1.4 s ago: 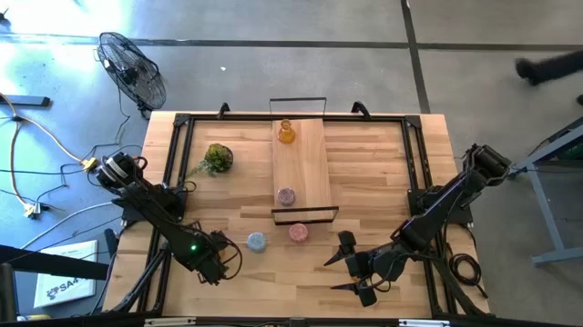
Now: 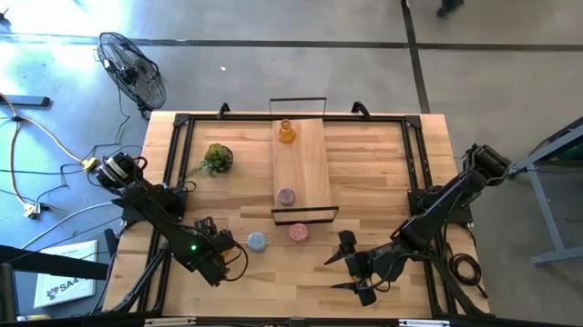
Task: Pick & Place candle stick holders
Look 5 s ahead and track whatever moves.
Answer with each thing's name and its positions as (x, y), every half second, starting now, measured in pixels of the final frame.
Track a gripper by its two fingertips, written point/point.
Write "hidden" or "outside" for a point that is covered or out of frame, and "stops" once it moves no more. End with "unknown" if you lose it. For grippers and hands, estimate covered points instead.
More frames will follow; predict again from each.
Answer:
amber glass candle holder: (220, 257) (220, 257) (220, 257) (220, 257) hidden (242, 208) (262, 171) (286, 138) (304, 129) (310, 130) (313, 131)
robot's left gripper: (219, 238)/(223, 255) (218, 240)/(222, 256) (220, 242)/(222, 251) (223, 243)/(226, 252) (227, 236)/(230, 245) (240, 205)/(242, 215) (258, 166)/(260, 176) (283, 127)/(285, 138) (300, 118)/(302, 126) (308, 113)/(312, 120) (310, 123)/(315, 128)

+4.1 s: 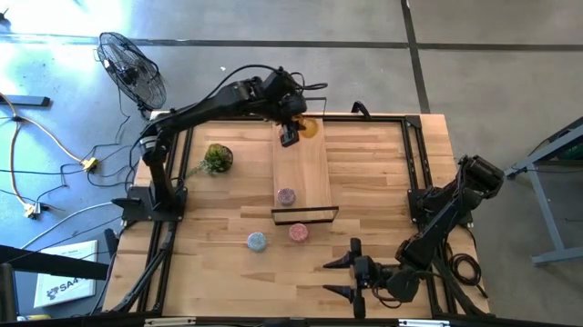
robot's left gripper: (302, 117)/(304, 125) (310, 114)/(315, 120) (309, 124)/(314, 129) (304, 124)/(309, 130) (306, 132)/(311, 137) (307, 131)/(314, 141) (308, 121)/(315, 132) (296, 126)/(301, 137) (284, 171)/(285, 184) (275, 220)/(274, 238) (257, 251)/(256, 272)
robot's right gripper: (324, 286)/(324, 268) (323, 284)/(324, 267) (323, 287)/(322, 270) (323, 288)/(322, 271) (323, 288)/(322, 271) (323, 288)/(322, 271) (323, 288)/(322, 271) (324, 293)/(322, 276) (342, 303)/(339, 285) (360, 298)/(357, 285) (361, 302)/(357, 291)

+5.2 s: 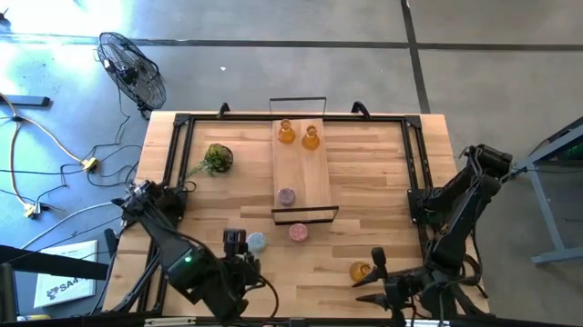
robot's left gripper: (253, 253)/(252, 274) (251, 253)/(251, 273) (255, 245)/(256, 268) (255, 244)/(252, 274) (244, 236)/(241, 262) (250, 221)/(250, 246) (254, 224)/(256, 247) (258, 229)/(259, 250) stops

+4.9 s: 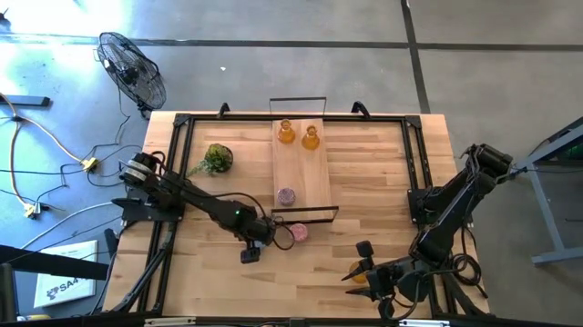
blue patterned candle tin: (257, 242) (257, 242) (253, 253) (256, 262) (285, 273) (297, 230) (308, 186) (305, 163) (312, 179) stops
robot's left gripper: (257, 231)/(258, 251) (257, 234)/(258, 249) (250, 252)/(250, 268) (256, 258)/(256, 274) (289, 268)/(283, 285) (312, 244)/(303, 263) (308, 177)/(306, 197) (299, 153)/(299, 168) (290, 155)/(289, 162) (297, 165)/(296, 170) (285, 186)/(283, 193)
robot's right gripper: (346, 292)/(343, 281) (346, 292)/(342, 281) (346, 292)/(343, 281) (346, 292)/(343, 281) (346, 291)/(342, 280) (346, 292)/(342, 281) (343, 294)/(340, 282) (337, 286)/(336, 274) (335, 283)/(334, 272) (333, 263)/(334, 252) (332, 223)/(334, 213)

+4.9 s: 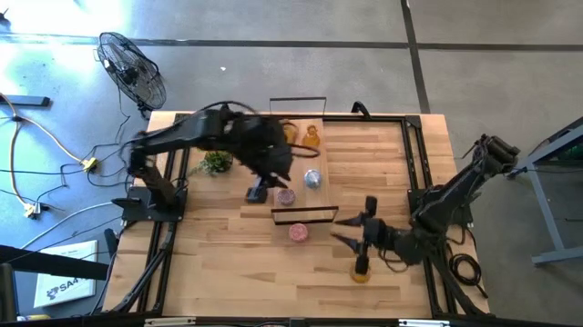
blue patterned candle tin: (312, 179) (312, 179) (312, 179) (312, 179) (312, 179) (312, 180) (312, 181) (312, 182) (312, 186) (312, 191) (312, 196)
robot's left gripper: (290, 181)/(288, 188) (261, 176)/(260, 184) (234, 151)/(235, 158) (225, 159)/(225, 166) (227, 168)/(228, 174) (230, 177)/(230, 183) (232, 180)/(232, 186) stops
robot's right gripper: (331, 233)/(333, 222) (334, 193)/(336, 185) (332, 150)/(334, 142) (329, 158)/(331, 151) (317, 169)/(318, 156) (312, 175)/(314, 161) (312, 187)/(313, 172) (312, 188)/(314, 174) (313, 198)/(313, 184) (311, 192)/(312, 178) (311, 192)/(312, 177)

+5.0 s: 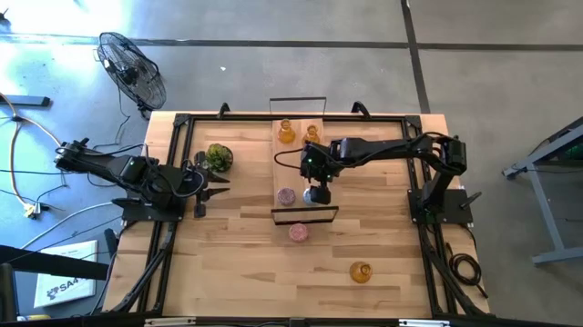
robot's right gripper: (311, 192)/(312, 177) (311, 189)/(313, 174) (314, 191)/(316, 175) (313, 194)/(315, 173) (311, 186)/(315, 163) (312, 198)/(317, 175) (311, 201)/(317, 178) (310, 198)/(316, 176) (312, 197)/(316, 175) (312, 193)/(315, 170) (319, 197)/(318, 175)

